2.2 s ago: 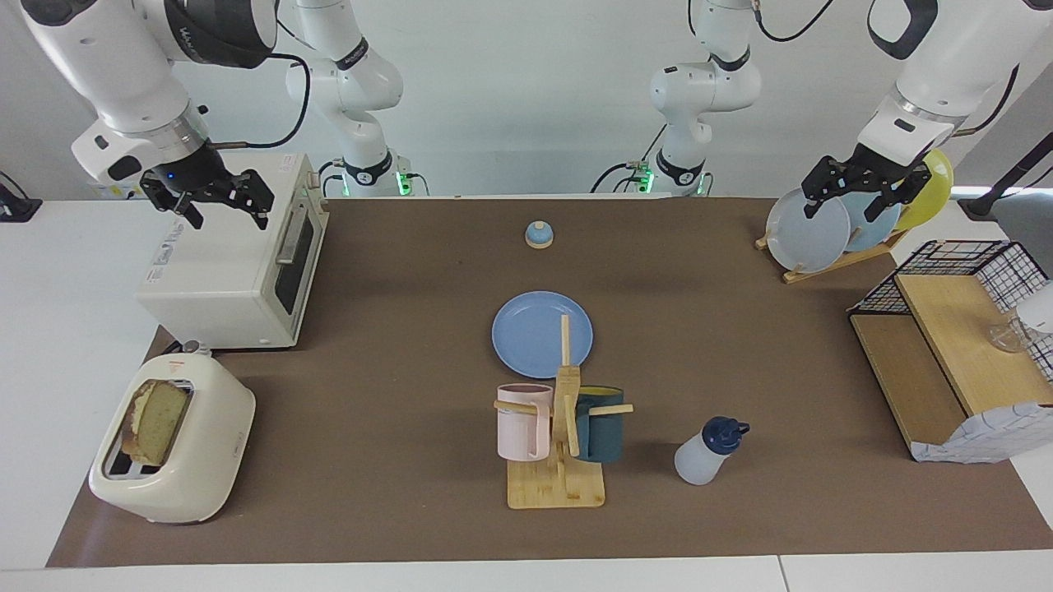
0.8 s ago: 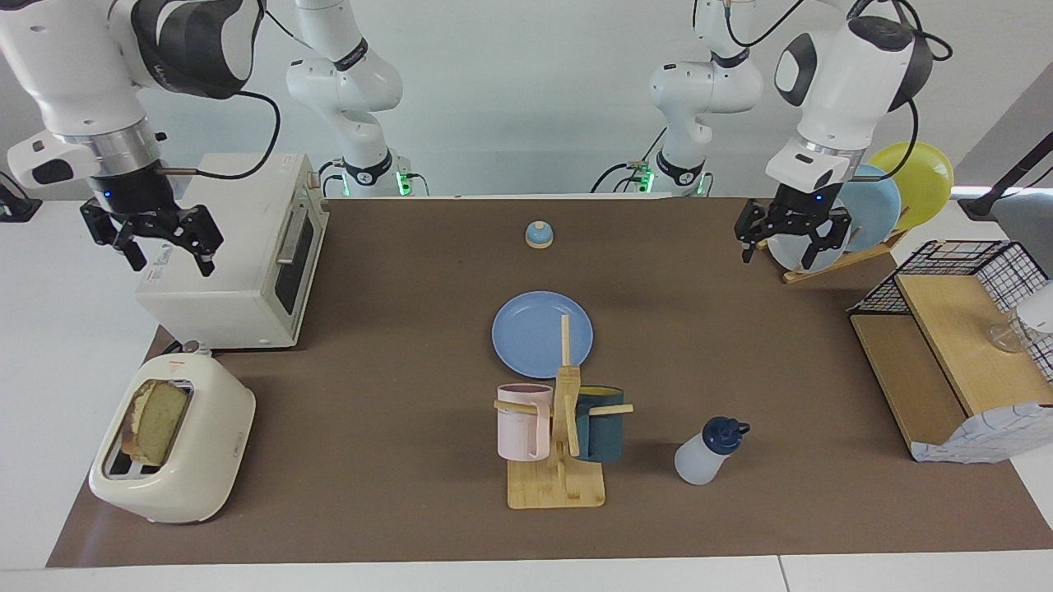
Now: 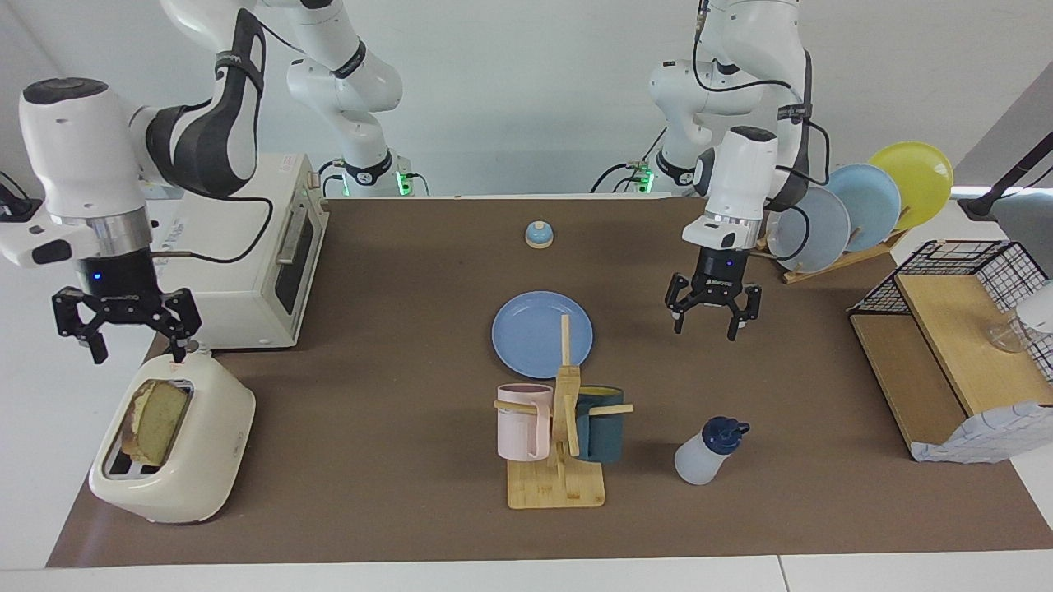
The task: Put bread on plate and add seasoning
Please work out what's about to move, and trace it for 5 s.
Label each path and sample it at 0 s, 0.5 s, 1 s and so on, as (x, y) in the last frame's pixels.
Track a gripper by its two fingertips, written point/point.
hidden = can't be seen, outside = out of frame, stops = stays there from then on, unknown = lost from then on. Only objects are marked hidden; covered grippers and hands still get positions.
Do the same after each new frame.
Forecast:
slice of bread: (153, 426) (153, 426) (153, 425) (166, 413) (230, 350) (367, 301) (515, 287) (542, 317) (543, 323) (541, 326) (532, 331)
seasoning bottle with blue cap: (708, 452) (708, 452) (708, 452) (708, 452) (708, 452) (708, 452) (708, 452) (708, 454) (710, 462) (717, 462) (734, 453)
robot's left gripper: (681, 334)/(731, 340) (665, 366)/(711, 372) (669, 406)/(717, 406) (671, 431)/(719, 429) (684, 441)/(733, 438) (679, 450)/(729, 448) (682, 457)/(732, 454) (680, 466)/(729, 463) (683, 481)/(733, 477) (694, 486)/(723, 484) (712, 487)/(737, 484)
robot's right gripper: (103, 364)/(177, 363) (94, 416)/(154, 416) (114, 423)/(158, 422) (144, 404)/(151, 404) (196, 342)/(202, 341) (363, 284)/(368, 283) (502, 277)/(506, 277) (533, 308)/(537, 307) (533, 311)/(537, 311) (525, 312)/(530, 311) (500, 312)/(541, 305)

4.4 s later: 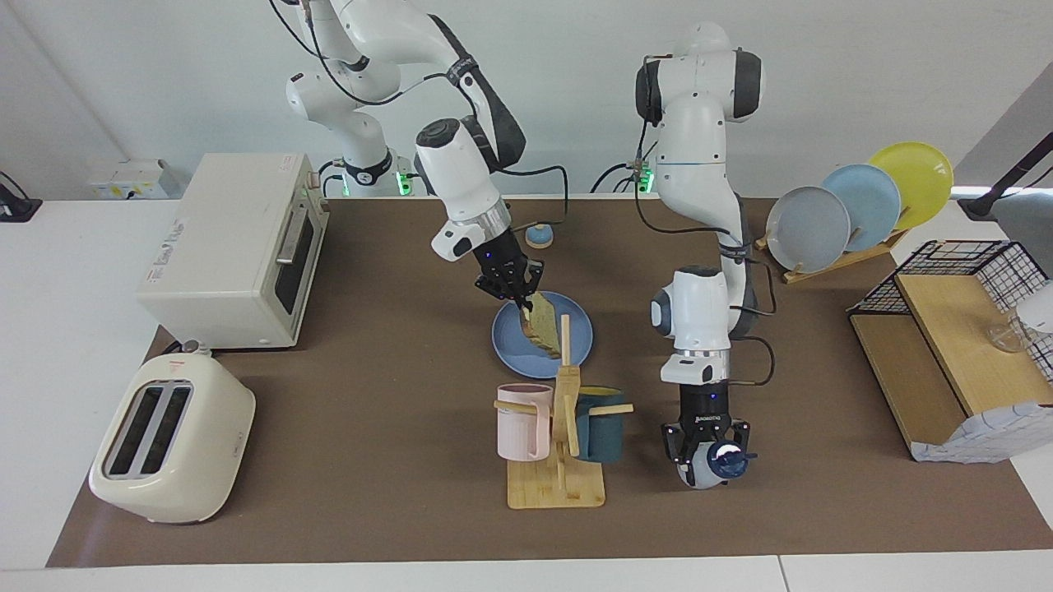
seasoning bottle with blue cap: (714, 464) (731, 455) (746, 436) (752, 358) (721, 280) (648, 228) (613, 202) stops
robot's left gripper: (694, 486)/(724, 484) (706, 487)/(731, 485) (727, 462)/(754, 462) (724, 371)/(753, 380) (688, 272)/(708, 289) (618, 235)/(630, 254) (614, 212)/(620, 232) stops
robot's right gripper: (527, 312)/(530, 312) (504, 313)/(539, 307) (494, 305)/(540, 295) (491, 273)/(541, 262) (472, 208)/(523, 197) (498, 195)/(549, 190) (521, 191)/(570, 187) (555, 187)/(593, 183) (555, 183)/(589, 181) (562, 181)/(587, 180) (567, 182)/(583, 181)

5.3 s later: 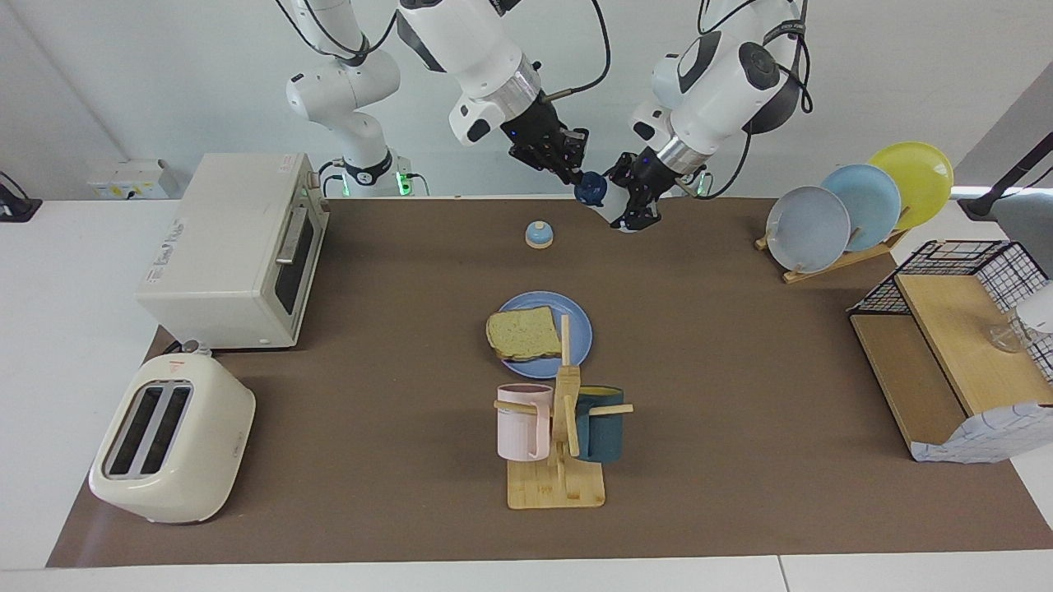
seasoning bottle with blue cap: (610, 199) (610, 199) (610, 199) (607, 200) (605, 201) (608, 203) (623, 218) (637, 247) (629, 264) (613, 271) (611, 277)
robot's left gripper: (607, 209)/(614, 228) (607, 209)/(614, 228) (606, 209)/(614, 228) (605, 209)/(613, 228) (604, 208)/(612, 227) (607, 209)/(615, 229) (626, 221)/(638, 239) (651, 246)/(665, 262) (642, 262)/(654, 277) (628, 267)/(637, 281) (635, 273)/(642, 287)
robot's right gripper: (571, 182)/(580, 181) (571, 182)/(578, 182) (571, 183)/(577, 182) (555, 194)/(560, 194) (549, 197)/(553, 197) (488, 205)/(526, 202) (341, 232)/(396, 225) (282, 240)/(342, 236) (257, 245)/(316, 241) (241, 247)/(300, 242) (220, 246)/(280, 243)

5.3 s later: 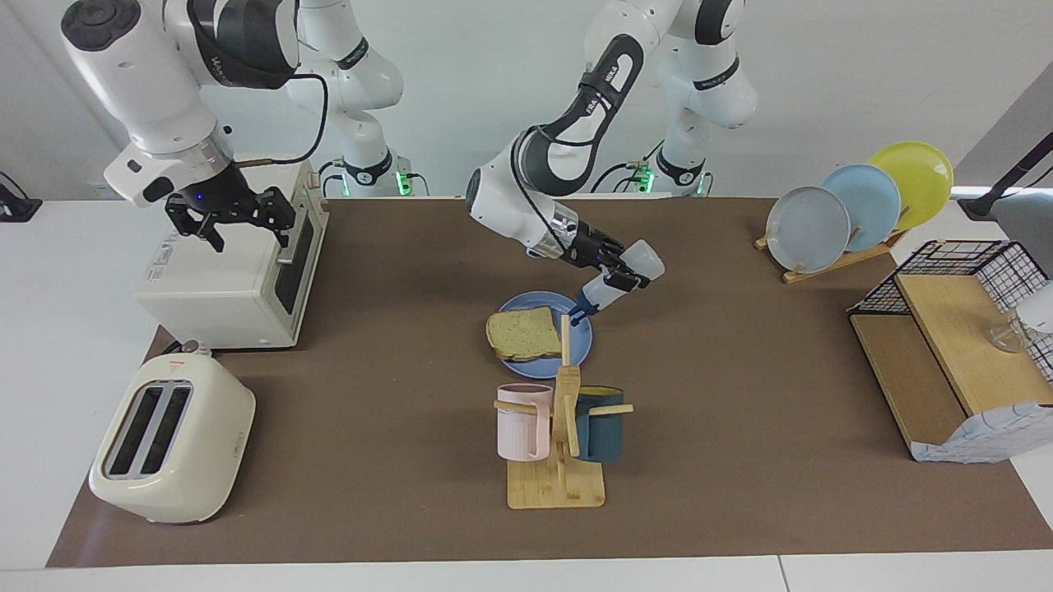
seasoning bottle with blue cap: (619, 278) (612, 271) (606, 265) (610, 273) (609, 276) (647, 290) (674, 301) (693, 326) (713, 350) (721, 379) (717, 418)
robot's left gripper: (642, 273)/(648, 286) (612, 249)/(614, 262) (655, 277)/(661, 290) (621, 264)/(623, 277) (642, 276)/(647, 289) (661, 288)/(675, 298) (692, 297)/(718, 303) (679, 343)/(707, 343) (693, 367)/(719, 368) (696, 401)/(721, 404) (698, 439)/(723, 441)

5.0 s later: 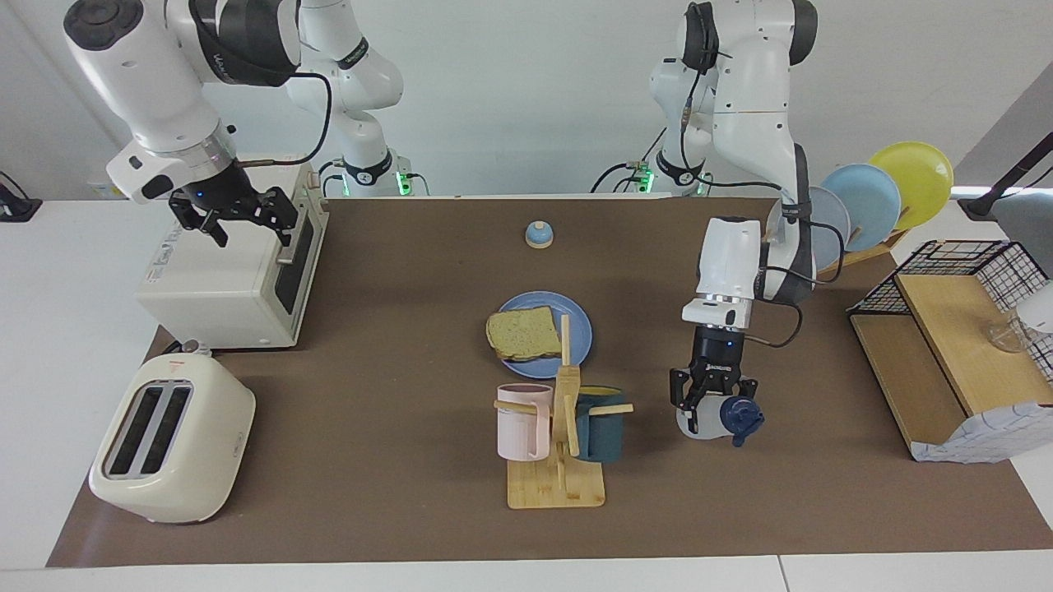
seasoning bottle with blue cap: (717, 418) (721, 446) (709, 447) (706, 444) (704, 434) stops
robot's left gripper: (697, 438)/(722, 440) (700, 466)/(726, 468) (690, 464)/(713, 467) (688, 462)/(711, 464) (677, 452)/(714, 456) (675, 448)/(714, 453) (668, 433)/(715, 438) (677, 395)/(723, 400) (638, 333)/(686, 338) (672, 275)/(725, 272) (768, 240)/(827, 240)

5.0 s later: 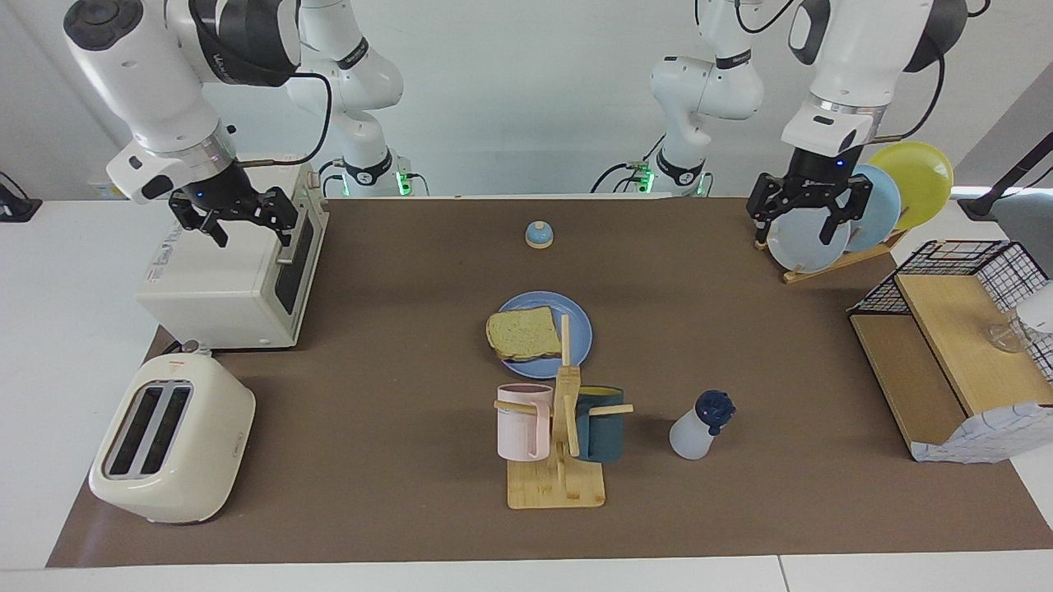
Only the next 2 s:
robot's left gripper: (765, 240)/(824, 240) (806, 231)/(866, 233) (807, 211)/(866, 213) stops

